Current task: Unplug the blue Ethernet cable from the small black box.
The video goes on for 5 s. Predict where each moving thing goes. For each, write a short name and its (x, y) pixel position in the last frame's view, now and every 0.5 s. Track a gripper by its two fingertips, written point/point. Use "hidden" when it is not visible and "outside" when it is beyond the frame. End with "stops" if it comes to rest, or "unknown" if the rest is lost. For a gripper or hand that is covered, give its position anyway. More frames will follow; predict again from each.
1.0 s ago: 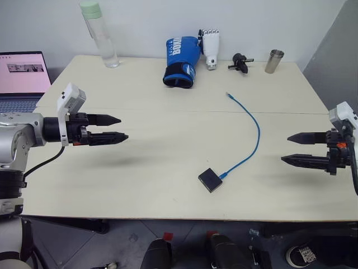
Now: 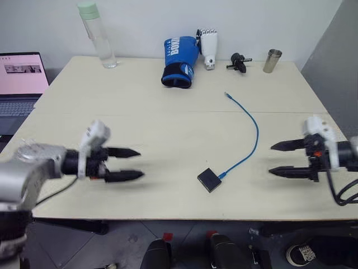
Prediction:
small black box: (210, 180) (210, 180) (210, 180) (210, 177) (211, 170) (214, 122) (204, 100) (196, 96) (194, 98) (194, 100) (189, 105)
blue Ethernet cable: (246, 137) (246, 137) (246, 137) (247, 138) (251, 140) (246, 123) (242, 112) (238, 112) (236, 112) (234, 112) (232, 119)
left gripper: (141, 154)/(144, 174) (156, 164)/(163, 190) (163, 172)/(170, 202) (160, 167)/(167, 196) (158, 162)/(165, 189) (153, 112)/(162, 129) (177, 100)/(185, 107) (191, 98)/(199, 105) (195, 95)/(201, 101) (195, 97)/(200, 101) (192, 103)/(195, 106)
right gripper: (271, 148)/(268, 171) (227, 160)/(233, 184) (221, 163)/(228, 185) (223, 165)/(226, 175) (230, 167)/(230, 170) (233, 124)/(234, 126) (227, 103)/(227, 106) (219, 99)/(219, 103) (218, 100)/(218, 104) (216, 102)/(214, 110) (221, 97)/(217, 115)

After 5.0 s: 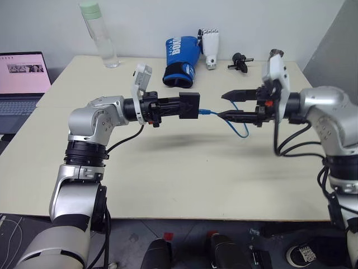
small black box: (189, 105) (190, 100) (190, 100) (189, 99) (188, 100) (183, 100) (183, 100) (184, 100) (176, 101) (156, 92) (144, 115)
blue Ethernet cable: (232, 119) (230, 116) (229, 115) (231, 115) (235, 118) (242, 127) (243, 138) (242, 141) stops
left gripper: (192, 103)/(195, 106) (192, 98)/(195, 102) (193, 97)/(195, 101) (192, 97)/(194, 100) (190, 97)/(193, 101) (185, 98)/(186, 101) (185, 98)/(187, 101) (186, 98)/(189, 101) (178, 99)/(181, 103) (157, 90)/(159, 94) (143, 112)/(148, 116)
right gripper: (221, 97)/(217, 115) (206, 101)/(202, 117) (203, 102)/(201, 112) (206, 102)/(204, 109) (213, 104)/(212, 109) (221, 116)/(220, 120) (220, 138)/(218, 144) (226, 147)/(220, 161) (232, 113)/(227, 132) (223, 108)/(215, 127) (214, 115)/(205, 137)

